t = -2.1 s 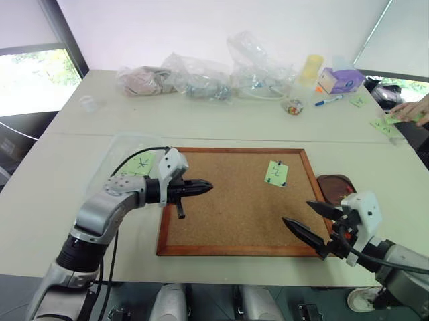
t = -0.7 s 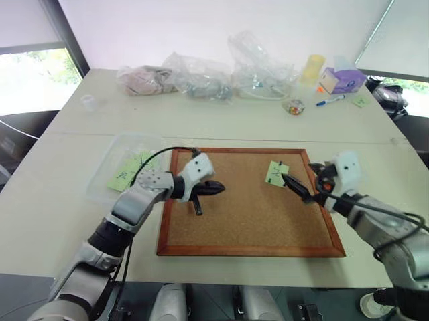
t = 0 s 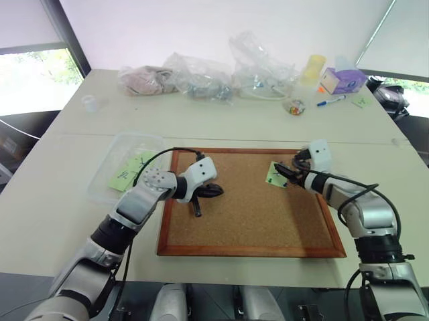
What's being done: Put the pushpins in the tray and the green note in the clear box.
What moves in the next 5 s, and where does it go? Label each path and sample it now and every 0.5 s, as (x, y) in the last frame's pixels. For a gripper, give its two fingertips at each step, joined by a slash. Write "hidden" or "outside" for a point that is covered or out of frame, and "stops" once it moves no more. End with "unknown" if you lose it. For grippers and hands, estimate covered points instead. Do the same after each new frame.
blue pushpin: (280, 162) (280, 162) (286, 156) (313, 156) (337, 183) (337, 181) hidden hidden hidden hidden (337, 181)
blue pushpin: (285, 184) (285, 184) (285, 184) (285, 184) (285, 184) (285, 184) hidden (285, 184) (291, 181) (320, 167) (337, 185)
right gripper: (274, 165)/(293, 159) (279, 163)/(282, 162) (285, 155)/(288, 154) (311, 156)/(314, 155) (334, 184)/(341, 182) (318, 184)/(342, 180) (282, 181)/(309, 174) (279, 184)/(294, 179) (290, 179)/(293, 178) (318, 166)/(322, 165) (335, 185)/(339, 183)

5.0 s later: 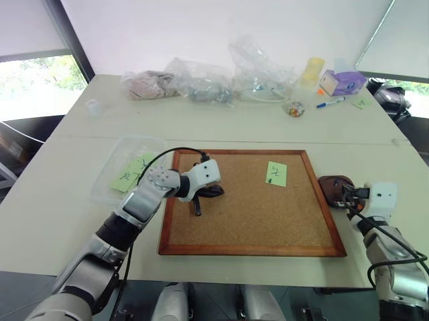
green sticky note: (277, 174) (277, 174) (277, 174) (277, 174) (277, 174) (280, 171) (284, 164) (283, 156) (280, 151) (276, 151) (267, 152)
green pushpin: (269, 180) (269, 180) (269, 180) (269, 180) (268, 179) (271, 175) (276, 166) (275, 158) (270, 153) (267, 151) (277, 145)
left gripper: (225, 193)/(223, 190) (225, 193)/(223, 190) (225, 193)/(223, 190) (225, 193)/(223, 190) (225, 193)/(223, 190) (225, 193)/(223, 190) (232, 182)/(227, 176) (258, 155)/(249, 147) (284, 139)/(276, 136) (286, 141)/(280, 139) (276, 143)/(275, 142)
right gripper: (335, 185)/(339, 183) (339, 177)/(358, 182) (338, 170)/(366, 180) (307, 174)/(325, 179) (276, 177)/(284, 177) (269, 174)/(272, 173) (273, 165)/(276, 163) (272, 157)/(275, 155) (268, 152)/(271, 150) (265, 150)/(268, 148) (274, 144)/(277, 142)

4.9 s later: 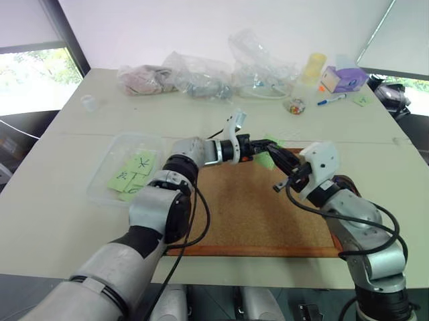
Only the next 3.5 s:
green sticky note: (268, 152) (268, 158) (271, 169) (272, 172) (240, 156) (158, 118) (128, 167) (136, 170)
green pushpin: (269, 147) (291, 142) hidden (336, 189) (334, 191) hidden (334, 191) (334, 191)
left gripper: (277, 143)/(276, 142) (279, 150)/(277, 149) (285, 163)/(283, 162) (286, 168)/(284, 166) (252, 150)/(251, 149) (169, 110)/(167, 108) (139, 154)/(137, 153) (145, 141)/(125, 128)
right gripper: (267, 146)/(269, 144) (312, 156)/(315, 155) (343, 182)/(346, 181) (332, 185)/(344, 183) (302, 183)/(325, 175) (239, 180)/(260, 155) (221, 192)/(239, 167) (233, 189)/(253, 167)

